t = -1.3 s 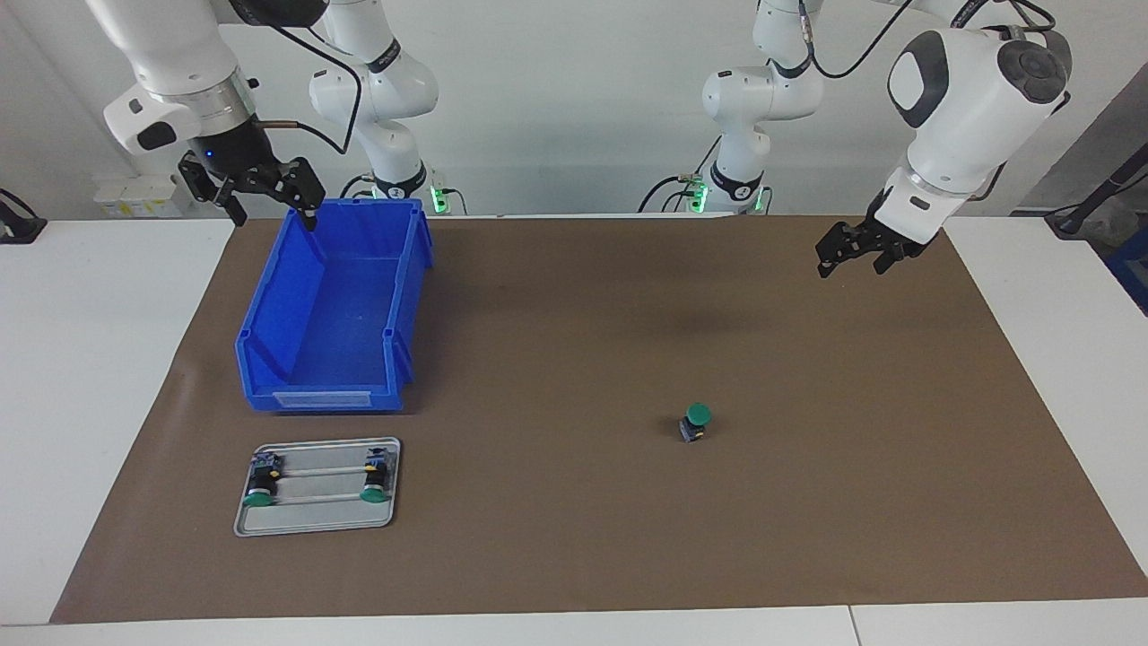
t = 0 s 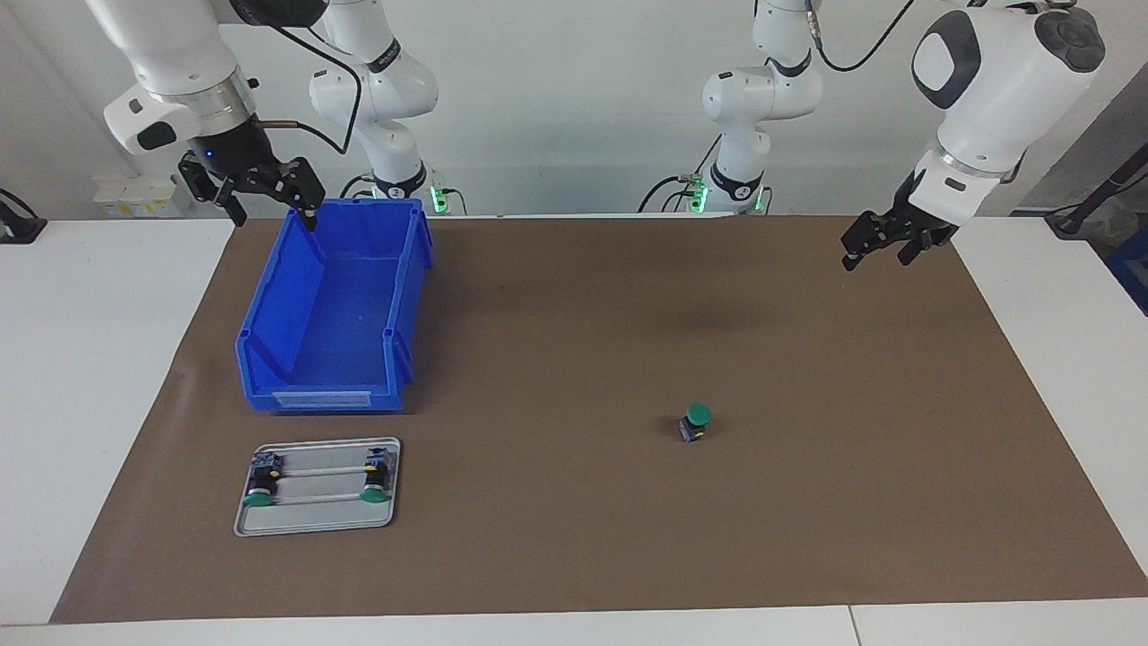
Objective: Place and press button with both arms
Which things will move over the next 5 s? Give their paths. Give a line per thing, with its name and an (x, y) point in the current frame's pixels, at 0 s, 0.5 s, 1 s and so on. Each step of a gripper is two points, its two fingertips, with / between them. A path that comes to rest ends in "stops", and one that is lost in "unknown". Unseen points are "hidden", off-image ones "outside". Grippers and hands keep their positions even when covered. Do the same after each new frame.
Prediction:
green push button: (696, 422) (696, 422) (696, 422) (696, 422) (696, 422) (696, 422) (696, 422) (696, 422) (696, 422) (696, 422) (613, 408)
robot's right gripper: (244, 221)/(310, 225) (244, 221)/(310, 225) (244, 221)/(310, 225) (247, 232)/(313, 236) (383, 303)/(446, 295) (569, 390)/(626, 375) (661, 400)/(711, 378) (665, 418)/(711, 394) (673, 431)/(717, 408) (682, 435)/(714, 417) (690, 440)/(706, 432)

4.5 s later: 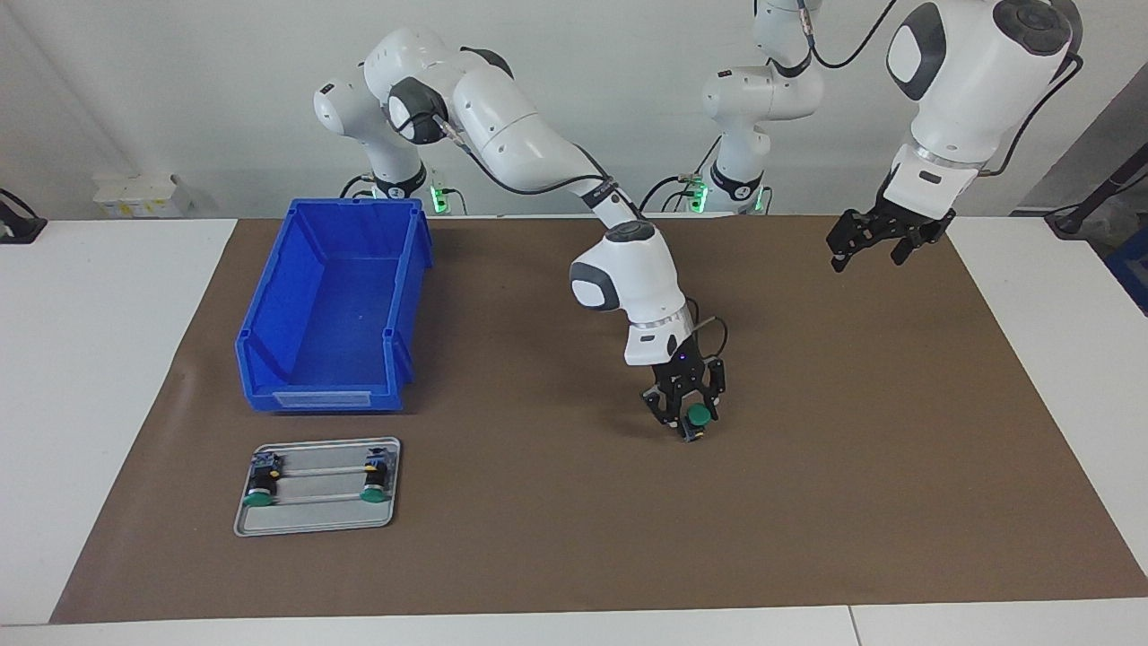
green push button: (696, 422) (604, 406) (513, 391) (424, 375) (383, 351) (342, 328) (318, 316) (336, 336) stops
robot's left gripper: (841, 267)/(897, 259) (841, 267)/(897, 259) (841, 267)/(896, 259) (838, 267)/(894, 259) (839, 268)/(896, 263) (847, 269)/(905, 265) (851, 287)/(910, 282) (843, 281)/(900, 276) stops
robot's right gripper: (684, 435)/(712, 420) (690, 442)/(706, 433) (576, 464)/(599, 457) (406, 383)/(429, 381) (331, 342)/(352, 338) (305, 323)/(324, 320) (318, 334)/(336, 332) (333, 347)/(350, 344) (333, 344)/(357, 341) (317, 336)/(365, 329) (282, 319)/(337, 314)

